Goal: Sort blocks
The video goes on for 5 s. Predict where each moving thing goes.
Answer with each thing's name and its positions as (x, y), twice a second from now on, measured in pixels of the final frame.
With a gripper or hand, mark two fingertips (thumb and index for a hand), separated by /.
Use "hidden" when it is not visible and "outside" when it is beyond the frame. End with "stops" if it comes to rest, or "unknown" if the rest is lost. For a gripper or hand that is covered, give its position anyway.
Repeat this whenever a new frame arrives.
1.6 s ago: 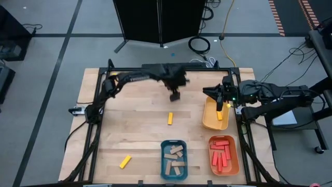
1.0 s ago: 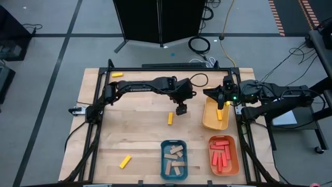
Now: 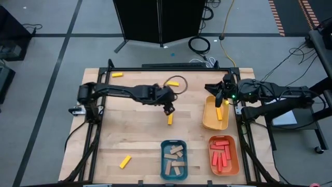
yellow block: (170, 118) (170, 118) (170, 118) hidden hidden hidden (213, 110) (213, 116) (210, 118) stops
robot's left gripper: (166, 94)/(172, 102) (164, 105)/(172, 109) (168, 117)/(176, 118) (167, 118)/(175, 121) (168, 120)/(170, 121) (201, 110)/(202, 112) (212, 109)/(213, 111) (214, 109)/(217, 113) (211, 106)/(213, 112) (185, 98)/(186, 104) (127, 133)/(131, 137)
robot's right gripper: (205, 87)/(205, 87) (205, 87)/(205, 87) (204, 98)/(204, 98) (204, 99)/(204, 99) (204, 98)/(204, 98) (208, 90)/(208, 90) (211, 89)/(211, 89) (211, 88)/(211, 88) (215, 87)/(215, 87) (219, 82)/(219, 82) (214, 90)/(214, 90)

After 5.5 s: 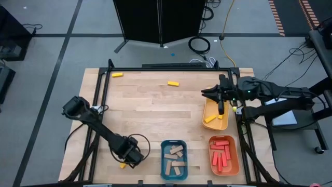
yellow block: (125, 162) (125, 162) (123, 157) (156, 138) (188, 118) (212, 112) (209, 108) stops
robot's left gripper: (122, 155)/(127, 159) (125, 157)/(129, 162) (128, 154)/(129, 156) (150, 131)/(151, 133) (190, 110)/(191, 111) (215, 111)/(216, 112) (213, 106)/(216, 109) (180, 81)/(183, 87) (124, 67)/(128, 72) (115, 71)/(117, 77) (115, 74)/(117, 80)
robot's right gripper: (202, 93)/(202, 93) (197, 97)/(197, 97) (197, 96)/(197, 96) (197, 98)/(197, 98) (201, 85)/(201, 85) (215, 68)/(215, 68) (216, 69)/(216, 69) (216, 69)/(216, 69) (217, 65)/(217, 65) (219, 61)/(219, 61) (220, 61)/(220, 61)

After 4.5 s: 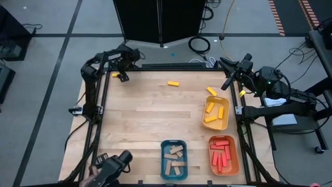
yellow block: (117, 75) (117, 76) (118, 77) (131, 78) (174, 90) (186, 98) (197, 106) (207, 115) (207, 118) stops
hand on the left: (100, 176)/(93, 167) (101, 176)/(95, 168) (103, 176)/(97, 169) outside outside outside outside outside outside (167, 185)/(163, 180) (165, 183)/(160, 176)
robot's left gripper: (115, 71)/(117, 77) (115, 74)/(117, 80) (116, 78)/(117, 81) (129, 77)/(130, 79) (175, 91)/(175, 93) (201, 95)/(201, 98) (211, 109)/(212, 111) (209, 110)/(210, 116) (199, 91)/(201, 96) (173, 81)/(173, 88) (172, 79)/(172, 85)
robot's right gripper: (219, 61)/(219, 61) (220, 61)/(220, 61) (226, 59)/(226, 59) (225, 61)/(225, 61) (225, 60)/(225, 60) (222, 65)/(222, 65) (218, 69)/(218, 69) (217, 70)/(217, 70) (219, 70)/(219, 70) stops

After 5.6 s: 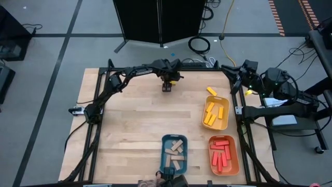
robot's left gripper: (169, 79)/(169, 85) (171, 76)/(172, 82) (156, 80)/(156, 85) (149, 76)/(152, 81) (151, 76)/(154, 81) (153, 74)/(156, 79) (155, 71)/(158, 76) stops
robot's right gripper: (221, 68)/(221, 68) (221, 68)/(221, 68) (210, 81)/(210, 81) (180, 86)/(180, 86) (175, 81)/(176, 79) (173, 85)/(173, 79) (176, 86)/(176, 81) (183, 81)/(184, 77) (207, 84)/(210, 81) (208, 92)/(211, 89) (209, 93)/(212, 91)

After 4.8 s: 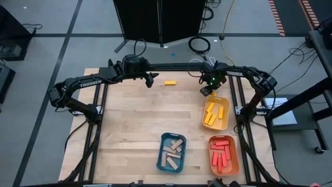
yellow block: (170, 83) (170, 83) (170, 83) (170, 83) (170, 83) (170, 83) (173, 82) (189, 79) (204, 76) (210, 75) (210, 75)
yellow block: (212, 92) (211, 86) (210, 84) (214, 98) (215, 109) stops
hand on the left: outside outside outside outside outside outside (141, 184)/(136, 181) (147, 185)/(143, 182) (153, 185)/(149, 182) outside outside
robot's left gripper: (156, 68)/(159, 73) (156, 69)/(159, 74) (156, 68)/(159, 73) (155, 69)/(159, 74) (163, 77)/(165, 81) (164, 75)/(166, 80) (156, 79)/(156, 85) (160, 82)/(159, 87) (166, 83)/(165, 88) (179, 77)/(179, 82) (182, 69)/(183, 75)
robot's right gripper: (208, 93)/(212, 90) (211, 92)/(212, 92) (209, 83)/(209, 82) (216, 99)/(217, 99) (213, 108)/(216, 107) (214, 107)/(219, 104) (206, 105)/(210, 103) (196, 103)/(199, 100) (196, 104)/(199, 100) (205, 89)/(209, 86) (207, 78)/(210, 75)

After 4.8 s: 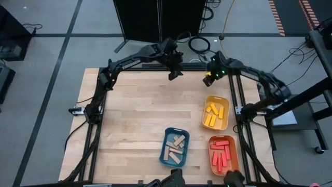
orange bin of red blocks: (224, 155) (223, 156) (222, 156) (222, 156) (223, 156) (222, 150) (223, 148) stops
robot's right gripper: (206, 81)/(209, 78) (209, 76)/(211, 73) (213, 78)/(215, 74) (212, 79)/(215, 76) (207, 91)/(211, 89) (207, 80)/(210, 78) (209, 76)/(211, 73) (210, 84)/(213, 81) (210, 79)/(212, 76) (205, 72)/(208, 70) (209, 72)/(209, 72)

